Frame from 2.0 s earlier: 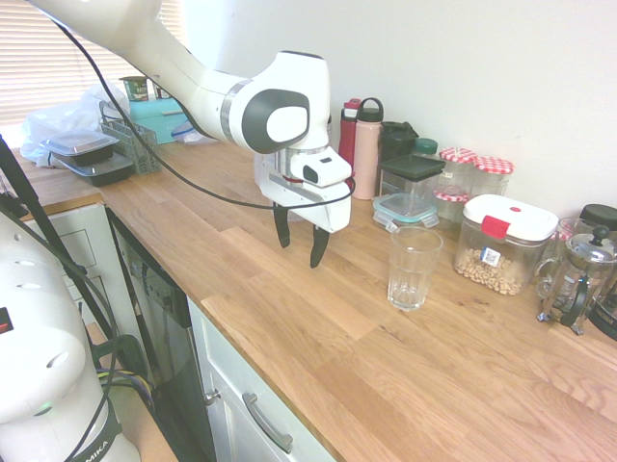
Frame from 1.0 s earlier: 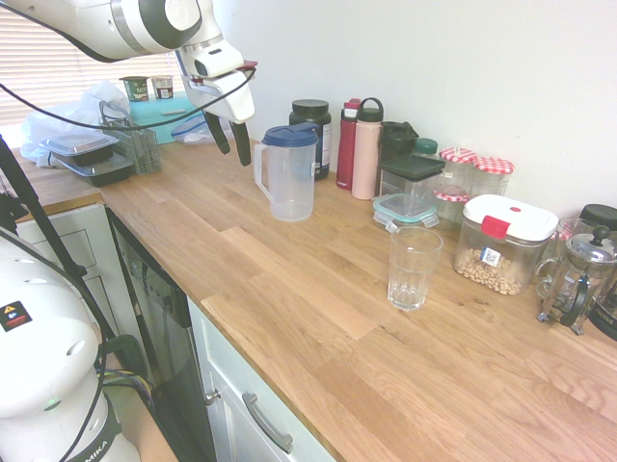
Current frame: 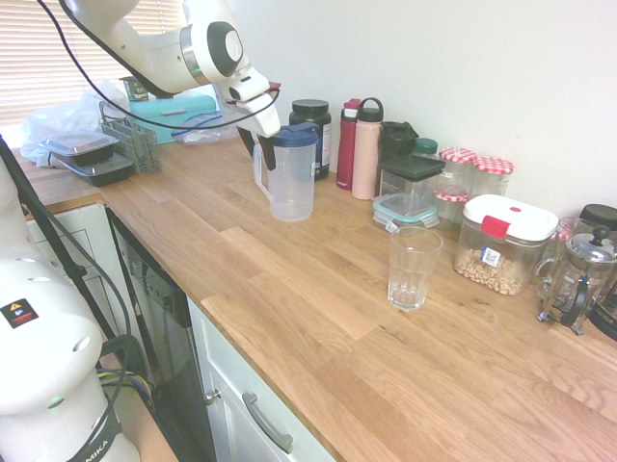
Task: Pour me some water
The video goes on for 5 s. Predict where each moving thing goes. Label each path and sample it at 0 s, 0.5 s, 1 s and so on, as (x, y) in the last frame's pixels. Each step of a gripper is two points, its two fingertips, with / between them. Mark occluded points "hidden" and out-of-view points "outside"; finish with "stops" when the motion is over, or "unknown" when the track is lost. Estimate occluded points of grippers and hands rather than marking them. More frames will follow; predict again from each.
clear pitcher with blue lid: (289, 172) (288, 172) (287, 166) (293, 178) (301, 193) (327, 224) (366, 258) (431, 284) (461, 248) (472, 243) (481, 244)
gripper: (273, 164)/(258, 157) (267, 164)/(259, 161) (267, 160)/(264, 158) (255, 141)/(253, 140) (280, 174)/(277, 173) (310, 209)/(306, 208) (351, 249)/(346, 248) (441, 250)/(435, 249) (460, 192)/(454, 192) (467, 178)/(462, 179) (474, 172)/(468, 173)

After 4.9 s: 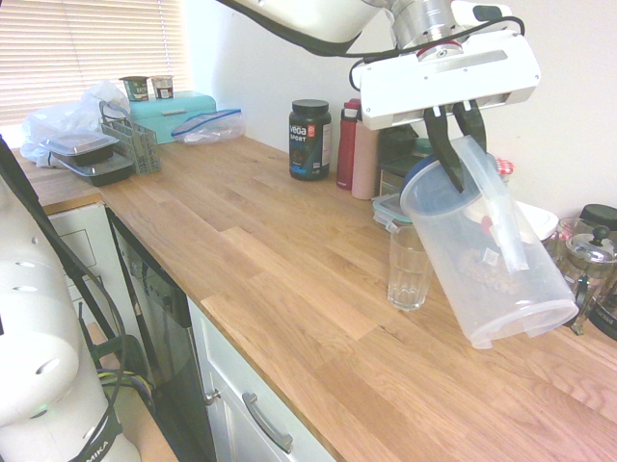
clear pitcher with blue lid: (485, 245) (470, 239) (454, 233) (437, 227) (416, 223) (361, 211) (267, 167) (241, 166) (250, 168) (263, 173) (264, 175)
clear drinking glass: (413, 269) (413, 269) (411, 263) (409, 257) (401, 249) stops
gripper: (475, 174)/(469, 175) (470, 184)/(464, 184) (461, 228)/(455, 226) (435, 225)/(430, 223) (413, 216)/(409, 214) (334, 195)/(330, 194) (233, 151)/(232, 150) (204, 150)/(203, 149) (226, 159)/(225, 158) (241, 165)/(240, 164) (241, 165)/(240, 164)

